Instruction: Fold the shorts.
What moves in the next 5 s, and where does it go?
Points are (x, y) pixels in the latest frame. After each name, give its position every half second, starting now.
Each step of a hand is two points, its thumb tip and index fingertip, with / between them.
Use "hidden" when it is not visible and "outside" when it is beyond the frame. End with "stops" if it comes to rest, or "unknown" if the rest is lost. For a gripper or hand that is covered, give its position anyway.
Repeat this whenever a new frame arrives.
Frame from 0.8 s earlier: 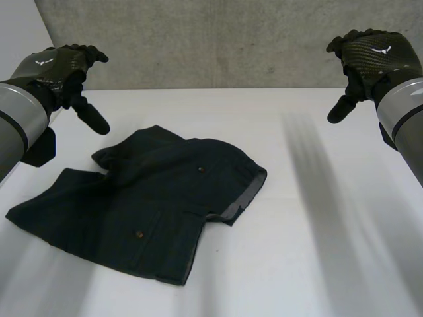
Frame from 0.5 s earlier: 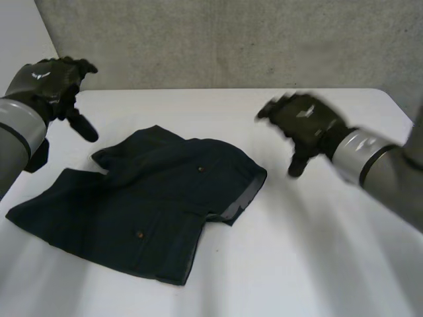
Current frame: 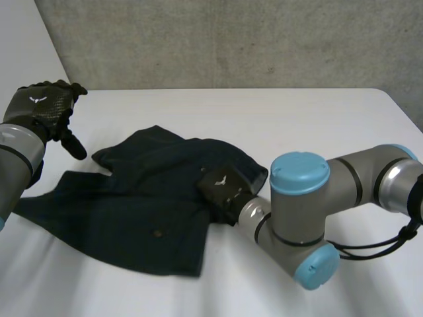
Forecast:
dark green shorts: (147, 200) (239, 174) (239, 174) (238, 172) (237, 171) (232, 166) (226, 157) (221, 161) (221, 199) stops
left robot hand: (83, 156)/(85, 92) (106, 182)/(116, 118) (164, 249)/(182, 195) (171, 252)/(186, 209) (172, 241)/(186, 211) (154, 187)/(165, 165) (119, 98)/(127, 81) (102, 45)/(107, 22) (140, 129)/(142, 75) (137, 204)/(147, 151) (142, 266)/(157, 224)
right robot hand: (214, 217)/(201, 195) (313, 168)/(298, 120) (339, 211)/(314, 170) (335, 196)/(311, 164) (325, 185)/(307, 165) (324, 147)/(309, 131) (330, 86)/(317, 69) (330, 57)/(317, 32) (310, 144)/(294, 96) (315, 210)/(290, 164) (316, 224)/(298, 196)

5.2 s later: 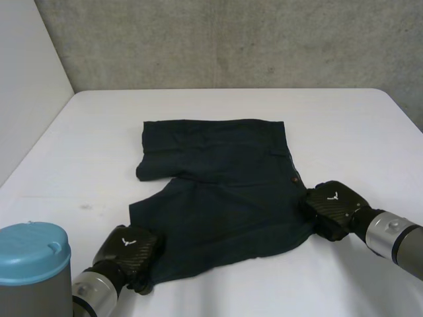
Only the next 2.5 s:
dark green shorts: (219, 198) (223, 190) (227, 182) (227, 178) (224, 177) (222, 177)
left robot hand: (145, 291)/(161, 253) (148, 230)/(161, 202) (151, 169)/(161, 152) (150, 153)/(159, 134) (145, 165)/(155, 138) (141, 178)/(152, 142)
right robot hand: (316, 230)/(301, 209) (312, 198)/(298, 178) (309, 167)/(295, 148) (309, 165)/(295, 145) (312, 182)/(297, 161) (314, 200)/(300, 176)

